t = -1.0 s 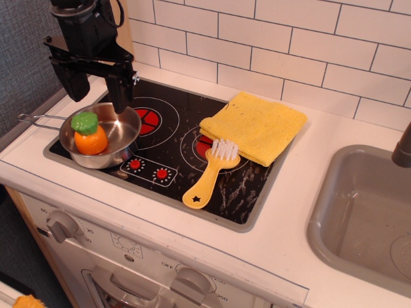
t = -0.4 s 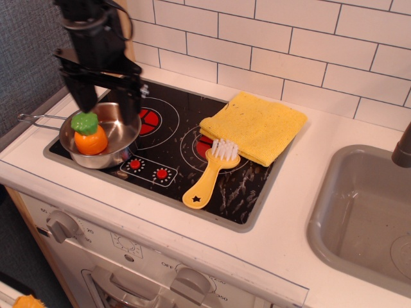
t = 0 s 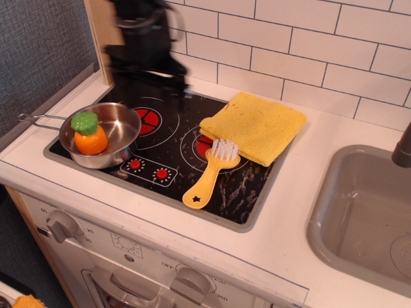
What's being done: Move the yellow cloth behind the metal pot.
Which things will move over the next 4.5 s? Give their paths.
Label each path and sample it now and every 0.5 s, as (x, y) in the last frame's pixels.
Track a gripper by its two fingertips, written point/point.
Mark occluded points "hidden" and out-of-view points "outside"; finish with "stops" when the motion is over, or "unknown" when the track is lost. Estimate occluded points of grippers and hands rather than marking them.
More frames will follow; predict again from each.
yellow cloth: (254, 126) (254, 126) (254, 126) (229, 117) (187, 103) (153, 92) stops
black robot gripper: (128, 102)/(172, 115) (201, 115)/(243, 131) (234, 119)/(273, 135) (213, 111)/(249, 126) (171, 94)/(205, 108) (137, 79)/(169, 92) (133, 72)/(166, 81) (130, 64)/(163, 70) stops

